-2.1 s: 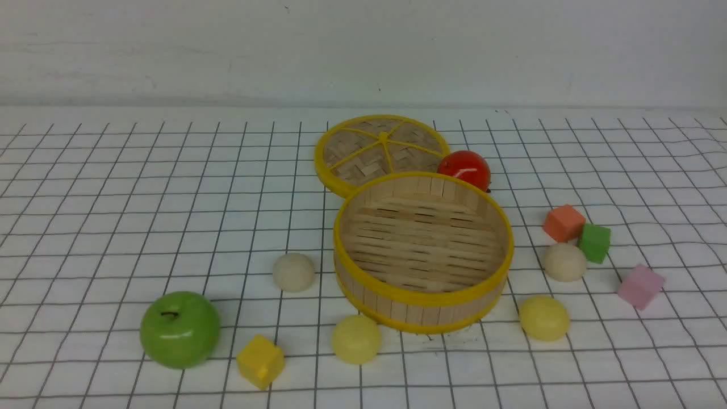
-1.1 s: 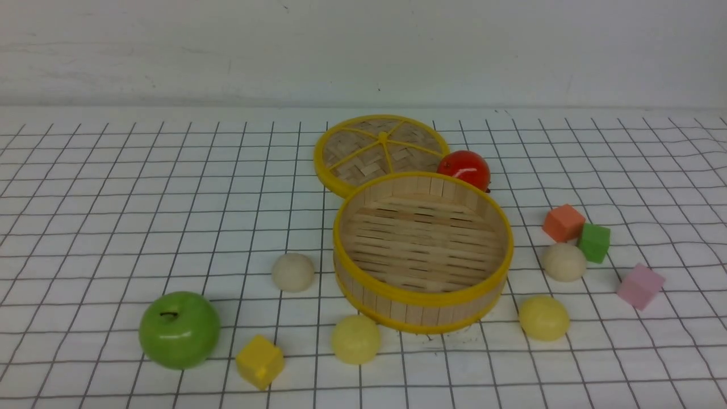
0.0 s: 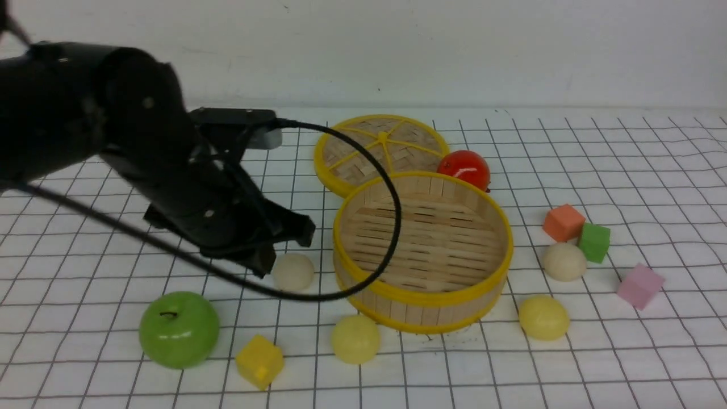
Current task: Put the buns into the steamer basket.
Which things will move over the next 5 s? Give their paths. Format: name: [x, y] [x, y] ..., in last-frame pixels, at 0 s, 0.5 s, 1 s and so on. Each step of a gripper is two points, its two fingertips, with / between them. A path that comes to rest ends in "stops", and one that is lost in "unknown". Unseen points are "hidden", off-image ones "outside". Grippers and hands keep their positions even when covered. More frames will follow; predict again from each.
white bun: [293, 273] [293, 273] [293, 273] [295, 274] [299, 225] [379, 222] [381, 227] [381, 227] hidden hidden [381, 227]
robot's left gripper: [266, 264]/[266, 264] [280, 258]/[305, 264] [284, 260]/[305, 266] [293, 266]/[303, 269] [299, 218]/[299, 218] [383, 214]/[385, 215] [355, 190]/[391, 202] [358, 326]/[359, 327] [352, 319]/[376, 334] [355, 336]/[368, 345] [353, 326]/[353, 326]

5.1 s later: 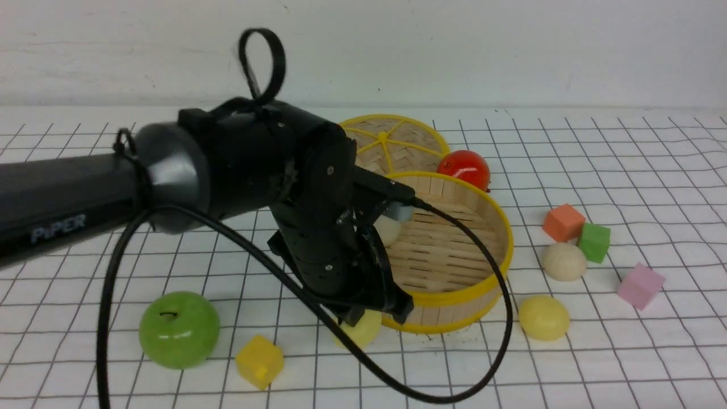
yellow bun: [358, 324] [394, 288] [417, 267] stops
yellow bun: [544, 318] [544, 318] [544, 318] [544, 318] [544, 318] [544, 318] [544, 318] [544, 318] [544, 320] [551, 297] [542, 259]
robot's left gripper: [355, 317]/[355, 317] [418, 239]/[418, 239] [398, 252]/[424, 268] [324, 173]/[324, 173] [149, 361]/[149, 361] outside outside outside stops
robot's right gripper: outside outside outside outside outside outside [634, 343]/[636, 343] [546, 304]/[572, 301] [530, 309]/[552, 306] [547, 308]/[548, 307] [541, 228]/[543, 228]

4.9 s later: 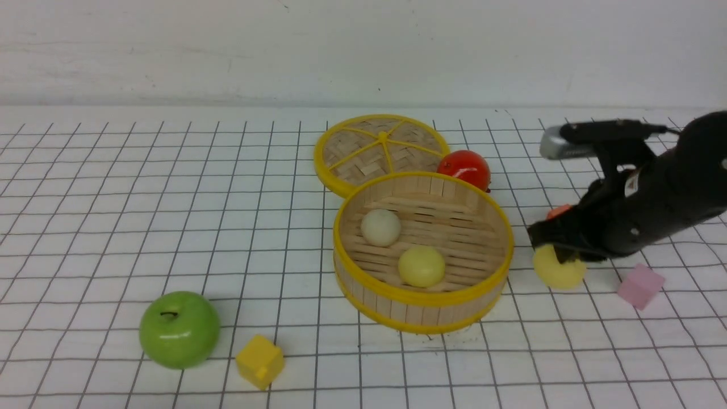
yellow bun: [560, 265] [471, 237] [467, 245] stops
white bun: hidden [565, 262] [565, 262] [565, 262] [565, 262] [569, 249] [498, 210] [440, 204] [433, 214] stops
robot's right gripper: [557, 253]/[559, 253] [473, 224]/[476, 224] [460, 211]/[493, 204] [573, 246]/[600, 247] [557, 248]/[580, 249] [565, 251]/[570, 251] [505, 181]/[508, 181] [429, 204]/[445, 204] [480, 173]/[504, 172] [664, 309]/[664, 309] outside

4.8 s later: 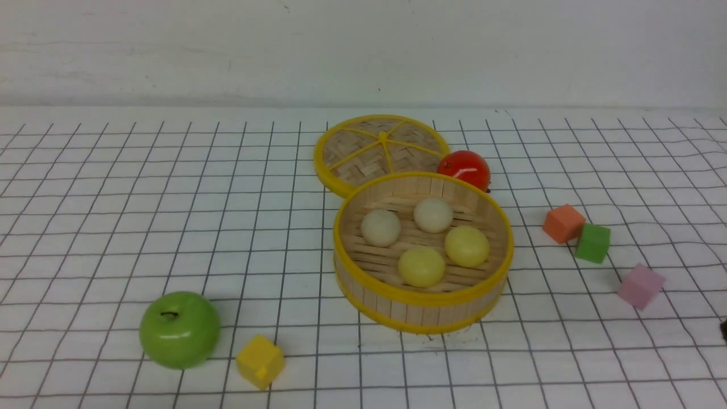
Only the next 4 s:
robot's left gripper: outside outside outside outside [85, 387]/[88, 389] outside stops

